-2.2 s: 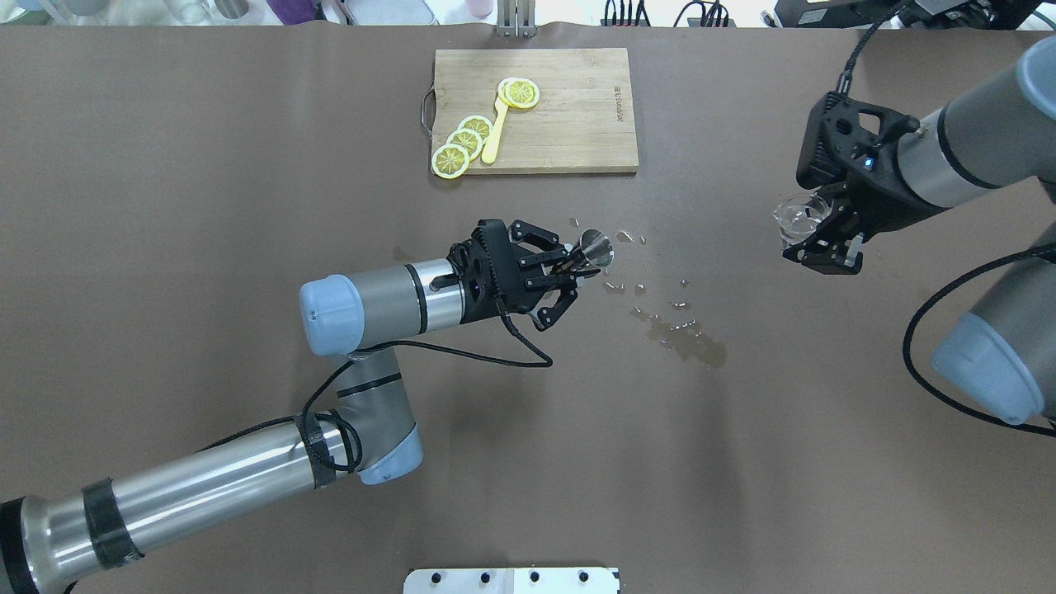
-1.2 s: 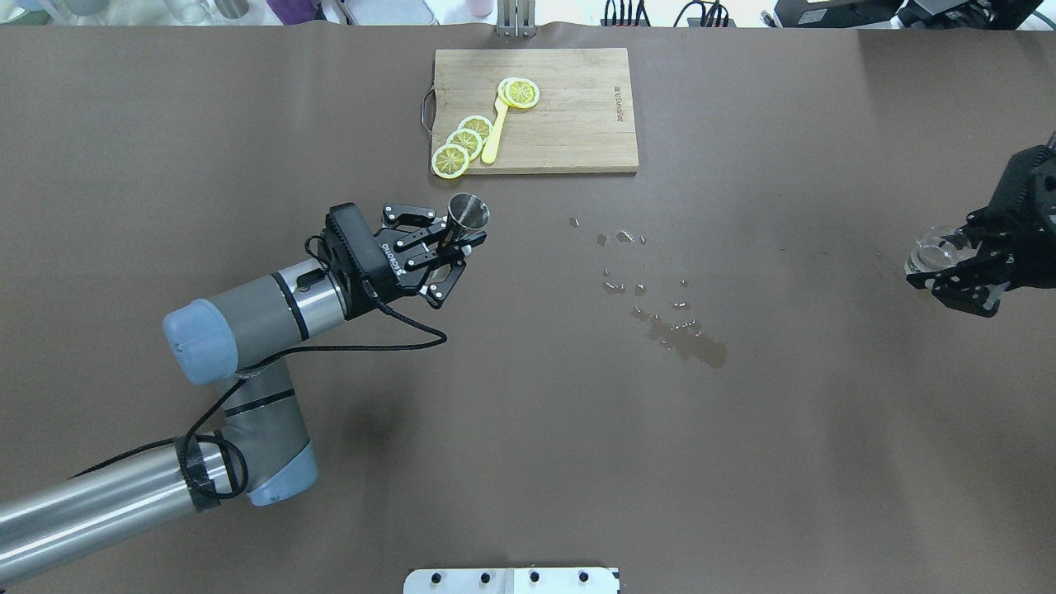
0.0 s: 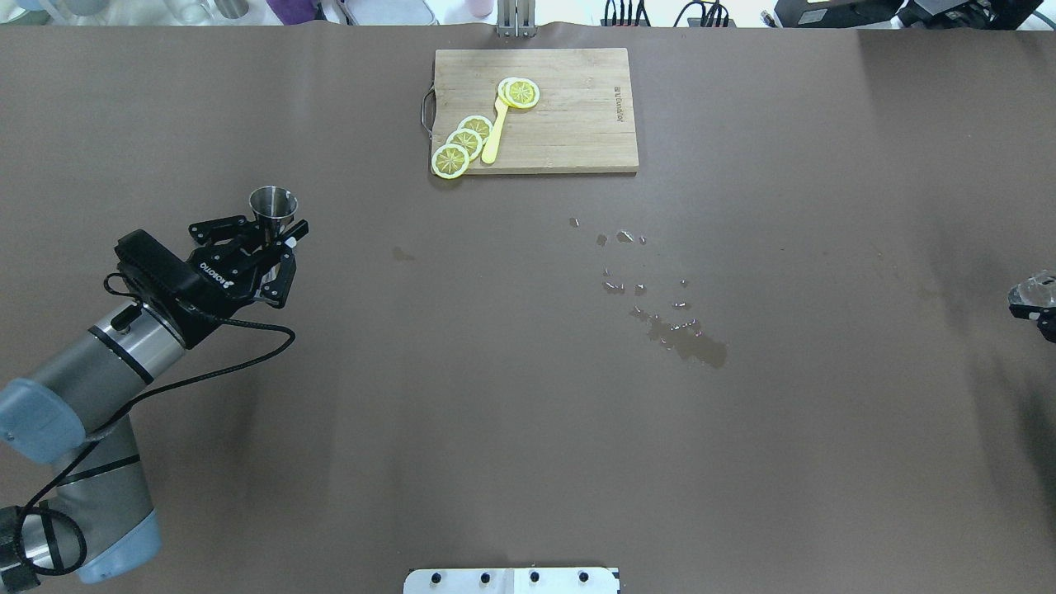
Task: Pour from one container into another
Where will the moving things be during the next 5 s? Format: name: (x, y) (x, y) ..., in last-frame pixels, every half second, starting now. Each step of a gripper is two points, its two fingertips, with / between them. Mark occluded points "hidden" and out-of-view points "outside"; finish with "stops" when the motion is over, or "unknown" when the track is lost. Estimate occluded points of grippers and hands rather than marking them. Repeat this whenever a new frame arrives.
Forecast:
steel jigger: (279, 224) (236, 233) (203, 238) (182, 232) (168, 231) (155, 232) (136, 223) (121, 209) stops
robot's left gripper: (295, 214)/(307, 223) (244, 224)/(258, 231) (211, 228)/(225, 234) (193, 218)/(209, 223) (165, 211)/(181, 214) (157, 214)/(174, 216) (137, 206)/(153, 206) (120, 193)/(137, 191) (116, 188)/(132, 185) (118, 183)/(133, 179) (122, 192)/(136, 187)
robot's right gripper: (1012, 308)/(1030, 282) (1029, 325)/(1047, 302) (1026, 324)/(1043, 302) (1015, 316)/(1032, 294) (1009, 311)/(1025, 289) (1004, 306)/(1020, 285) (999, 302)/(1016, 281) (1000, 303)/(1017, 281) (1001, 314)/(1033, 273) (1005, 321)/(1035, 279) (1032, 335)/outside

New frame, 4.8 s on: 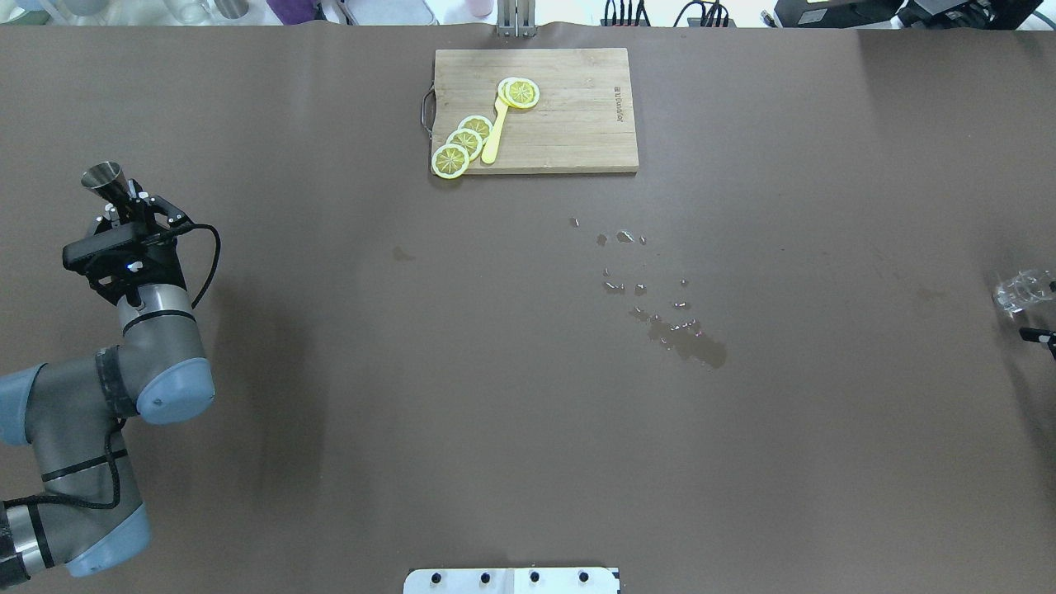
steel jigger: (125, 201) (128, 209) (125, 214) (121, 216) (123, 221) (129, 227) (136, 233) stops
robot's left gripper: (120, 188)/(134, 183) (121, 197)/(135, 192) (117, 203)/(131, 198) (111, 205)/(125, 199) (108, 205)/(123, 198) (106, 207)/(131, 197) (104, 209)/(136, 195) (93, 217)/(149, 194) (90, 216)/(152, 190) (72, 213)/(137, 186) (46, 209)/(119, 186)
robot's right gripper: (1021, 331)/(1050, 289) (1053, 344)/outside outside outside outside outside outside outside outside outside outside

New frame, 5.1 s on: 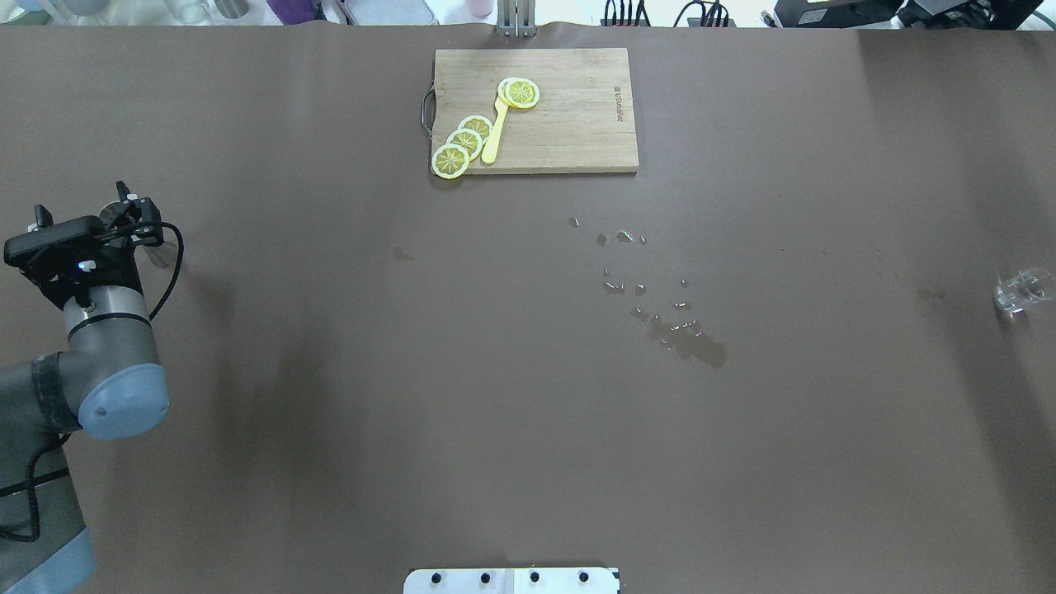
robot's left gripper: (47, 207)/(121, 186) (53, 183)/(140, 178) (109, 187)/(193, 208) (233, 175)/(296, 218) (208, 128)/(259, 180) (37, 72)/(88, 126) outside outside outside outside outside

